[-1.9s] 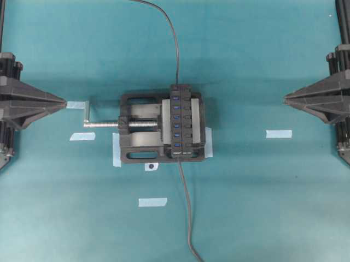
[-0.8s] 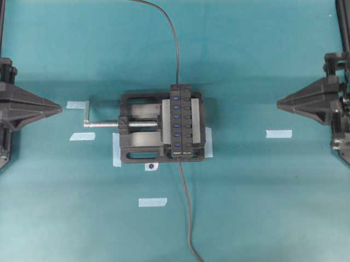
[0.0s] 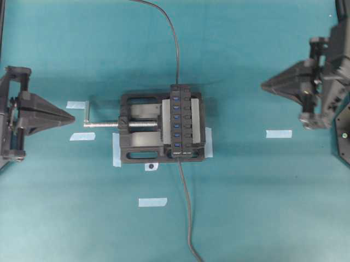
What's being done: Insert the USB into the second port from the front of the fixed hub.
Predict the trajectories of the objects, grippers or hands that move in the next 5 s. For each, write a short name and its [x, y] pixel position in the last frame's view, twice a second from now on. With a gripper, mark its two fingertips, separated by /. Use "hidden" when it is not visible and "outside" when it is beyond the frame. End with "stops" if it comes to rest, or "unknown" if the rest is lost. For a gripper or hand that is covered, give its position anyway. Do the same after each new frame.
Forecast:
right gripper: [261, 85]/[261, 87] [239, 83]/[239, 86] [216, 82]/[216, 85] [200, 83]/[200, 85] [189, 84]/[189, 87] [185, 83]/[184, 92] [186, 80]/[183, 101] [180, 80]/[178, 100] [175, 80]/[172, 99] [174, 82]/[173, 97] [175, 86]/[175, 93]

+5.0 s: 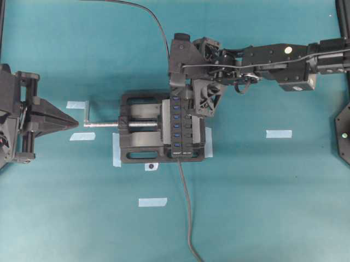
black USB plug with cable: hidden hidden hidden hidden [173, 93] [174, 117] [175, 124] [175, 129] [175, 131] stops
right gripper: [176, 86]/[176, 92] [176, 86]/[176, 92] [174, 88]/[174, 93] [173, 90]/[172, 95] [171, 94]/[171, 100] [172, 117]/[172, 122] [174, 123]/[174, 128] [174, 128]/[174, 134] [175, 130]/[175, 135] stops

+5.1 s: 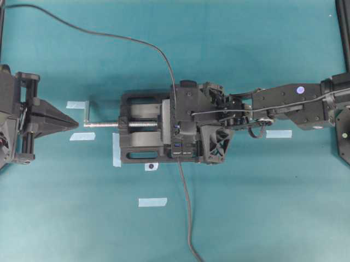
right gripper: [176, 131]/[176, 136] [176, 131]/[176, 136] [175, 131]/[175, 136] [175, 131]/[175, 136] [175, 131]/[175, 136] [174, 130]/[174, 138] [173, 128]/[174, 141] [173, 126]/[173, 144] [174, 122]/[174, 144] [183, 118]/[183, 141] [194, 115]/[194, 137]

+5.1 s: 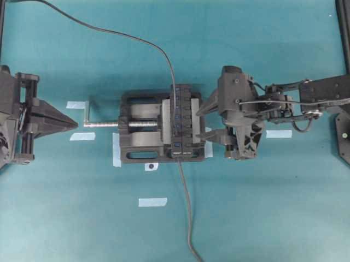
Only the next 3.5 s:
right gripper: [196, 114]/[196, 136] [194, 114]/[194, 136] [195, 116]/[195, 138] [195, 116]/[194, 141] [193, 115]/[192, 143] stops

